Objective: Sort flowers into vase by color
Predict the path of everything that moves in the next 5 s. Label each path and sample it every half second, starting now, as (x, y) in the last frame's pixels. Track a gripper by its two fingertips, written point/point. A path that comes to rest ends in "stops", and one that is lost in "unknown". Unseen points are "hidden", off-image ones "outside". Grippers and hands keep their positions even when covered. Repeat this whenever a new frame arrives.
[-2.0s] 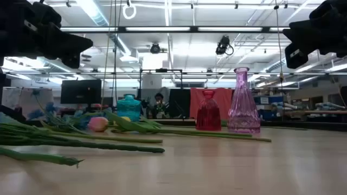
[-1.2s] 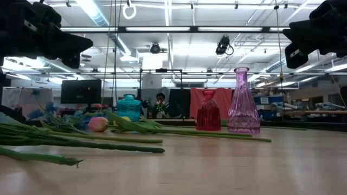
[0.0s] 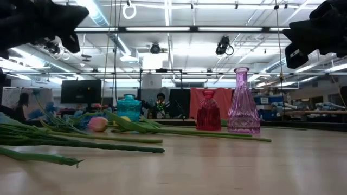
pink tulip: (155, 128) (155, 128) (155, 128) (155, 128) (155, 128) (155, 128) (155, 128) (154, 126) (152, 119) (151, 112) (150, 91)
yellow tulip: (176, 131) (176, 131) (176, 131) (176, 131) (176, 131) (176, 131) (176, 131) (175, 128) (173, 122) (170, 116) (168, 95)
robot's left gripper: (88, 10)/(86, 8) outside (89, 6)/(88, 4) (108, 21)/(108, 19) (127, 19)/(126, 17) (149, 49)/(148, 46) (178, 87)/(179, 85) (173, 125)/(170, 129) (166, 136)/(163, 140) (163, 130)/(163, 130) (161, 94)/(160, 94)
robot's right gripper: (290, 28)/(284, 33) (278, 20)/(275, 25) (281, 4)/(279, 9) (282, 2)/(279, 8) (275, 8)/(272, 14) (261, 19)/(259, 23) (265, 16)/(259, 25) (265, 21)/(258, 29) (262, 15)/(256, 24) (261, 17)/(255, 26) (260, 19)/(254, 28)

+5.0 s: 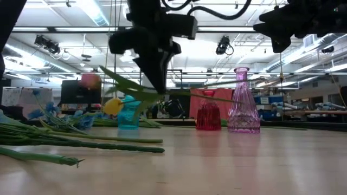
pink tulip: (150, 91) (117, 80) (112, 59) (128, 50) (145, 41) (161, 38) (165, 37) (168, 37) (175, 36) hidden hidden
yellow tulip: (168, 95) (133, 104) (153, 129) stops
robot's left gripper: (161, 94)/(160, 94) (126, 89)/(125, 89) (123, 69)/(122, 69) (138, 47)/(137, 48) (153, 47)/(153, 47) (172, 41)/(172, 42) (177, 39)/(176, 40) (191, 29)/(190, 33) (230, 46)/(232, 45) (199, 13)/(201, 10) outside
robot's right gripper: (260, 19)/(254, 28) (260, 19)/(254, 28) (259, 20)/(254, 29) (256, 24)/(252, 32) (234, 33)/(232, 39) (211, 44)/(212, 47) (211, 50)/(212, 51) (214, 54)/(214, 54) (215, 50)/(215, 50) (219, 20)/(219, 21) (214, 0)/(214, 2)

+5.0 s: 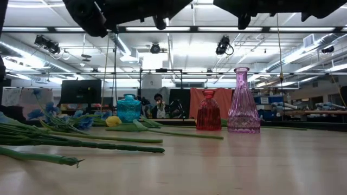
pink tulip: hidden hidden hidden hidden (142, 16) (136, 24) (127, 34) (124, 42) (127, 49) (130, 55) (134, 60)
robot's left gripper: outside outside outside outside (160, 16)/(160, 15) (146, 39)/(146, 39) (133, 44)/(133, 43) (130, 52)/(131, 52) (137, 67)/(138, 67) (139, 72)/(139, 71) (140, 77)/(142, 76)
robot's right gripper: (214, 0)/(214, 2) (213, 1)/(213, 2) (213, 1)/(213, 4) outside/(226, 3) outside/(232, 9) outside/(226, 10) (234, 5)/(232, 16) (234, 8)/(232, 19) (234, 9)/(232, 20) (234, 11)/(232, 22) (234, 13)/(231, 23)

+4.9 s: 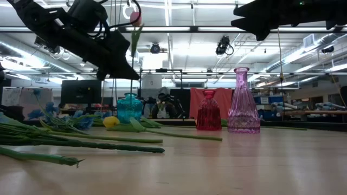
pink tulip: (133, 60) (140, 62) (145, 64) stops
yellow tulip: (151, 130) (151, 130) (151, 130) (151, 130) (151, 130) (146, 130) (157, 115) (176, 75) (176, 75) (175, 74) (173, 65)
robot's left gripper: (139, 78)/(140, 78) (139, 76)/(142, 74) (127, 73)/(127, 69) (143, 89)/(142, 86) (148, 125)/(145, 129) (143, 134)/(143, 134) (160, 113)/(160, 113) (180, 73)/(180, 73) (182, 69)/(182, 69) stops
robot's right gripper: (234, 12)/(231, 23) (234, 13)/(231, 23) (233, 15)/(231, 25) (230, 22)/(229, 31) (230, 21)/(227, 31) (231, 16)/(227, 26) (232, 18)/(229, 29) (244, 28)/(236, 41) (243, 25)/(236, 35) (245, 39)/(240, 46) (245, 46)/(245, 47)

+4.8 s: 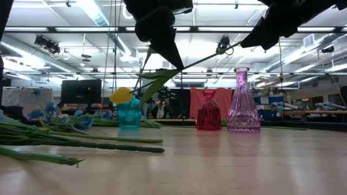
yellow tulip: (175, 74) (171, 52) (166, 30) (163, 13) hidden hidden hidden hidden hidden (209, 2) (220, 8)
robot's left gripper: (182, 68)/(182, 68) (182, 68)/(182, 68) (210, 17)/(212, 13) (203, 18)/(205, 11) outside outside outside outside outside (221, 8)/(222, 8) (222, 15)/(222, 14)
robot's right gripper: (245, 44)/(243, 46) (245, 46)/(245, 46) (242, 48)/(242, 48) outside outside outside outside outside outside outside outside/(264, 8)

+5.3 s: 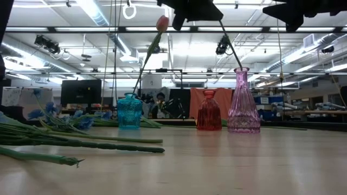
yellow tulip: (218, 15) (222, 27) (222, 24) (228, 29) (237, 28) (240, 30) (246, 41) (250, 55) (251, 57) (248, 50) (249, 50)
tall pink glass vase: (243, 105) (246, 105) (246, 105) (247, 105) (250, 105) (253, 105) (256, 105) (256, 105) (256, 105) (252, 105) (252, 105)
robot's left gripper: (223, 18)/(223, 17) (226, 30)/(227, 29) (226, 25)/(227, 24) (234, 33)/(235, 32) (241, 37)/(242, 37) (243, 29)/(243, 28) (253, 45)/(253, 44) (256, 63)/(257, 63) (254, 66)/(259, 62) (239, 54)/(244, 51) (235, 58)/(237, 58)
robot's right gripper: outside/(263, 11) outside/(263, 10) outside/(263, 10) outside/(261, 8) outside/(261, 7) outside/(259, 13) (262, 31)/(258, 41) (264, 41)/(260, 51) (263, 42)/(259, 51) (265, 32)/(261, 43) (264, 27)/(260, 39)

